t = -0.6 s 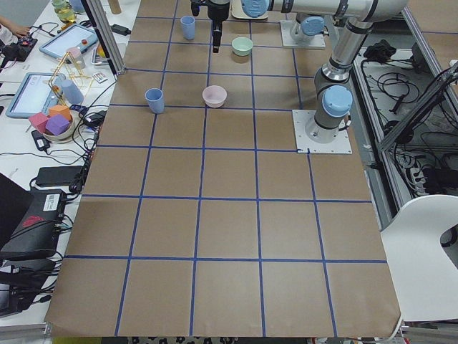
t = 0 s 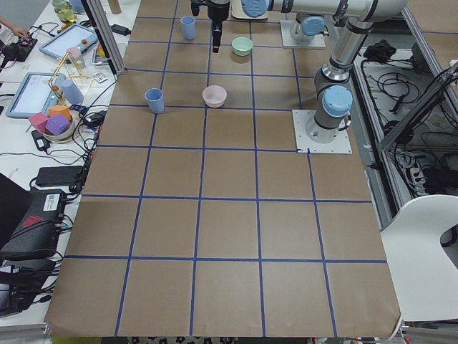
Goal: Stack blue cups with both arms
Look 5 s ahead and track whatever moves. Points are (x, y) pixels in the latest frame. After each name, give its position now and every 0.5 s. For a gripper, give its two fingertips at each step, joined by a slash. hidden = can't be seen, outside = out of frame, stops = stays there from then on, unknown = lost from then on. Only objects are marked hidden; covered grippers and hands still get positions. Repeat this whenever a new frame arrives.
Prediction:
blue cup: (155, 101) (155, 101) (155, 101) (155, 101) (155, 101) (160, 90) (166, 76) (172, 63) (174, 60) stops
blue cup: (188, 27) (188, 27) (188, 27) (188, 27) (188, 27) (188, 27) (188, 27) (188, 27) (185, 23) (182, 18) (181, 22)
right gripper: (215, 52)/(216, 50) (193, 64)/(192, 61) (170, 76)/(168, 72) (152, 87)/(149, 83) (152, 95)/(149, 96) (159, 84)/(155, 84) (166, 70)/(162, 68) (173, 55)/(170, 53) (183, 46)/(182, 43) (194, 37)/(195, 35) (208, 36)/(209, 35)

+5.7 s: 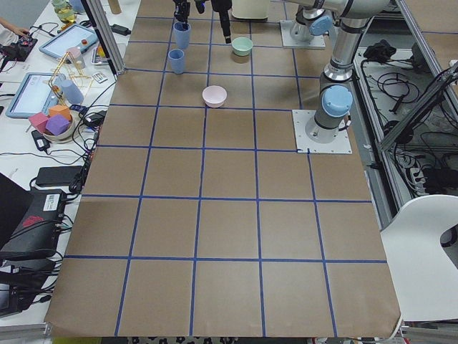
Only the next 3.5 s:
blue cup: (182, 35) (181, 39) (179, 43) (178, 46) (178, 50) stops
right gripper: (228, 43)/(228, 41) (223, 46)/(223, 44) (217, 49)/(218, 47) stops

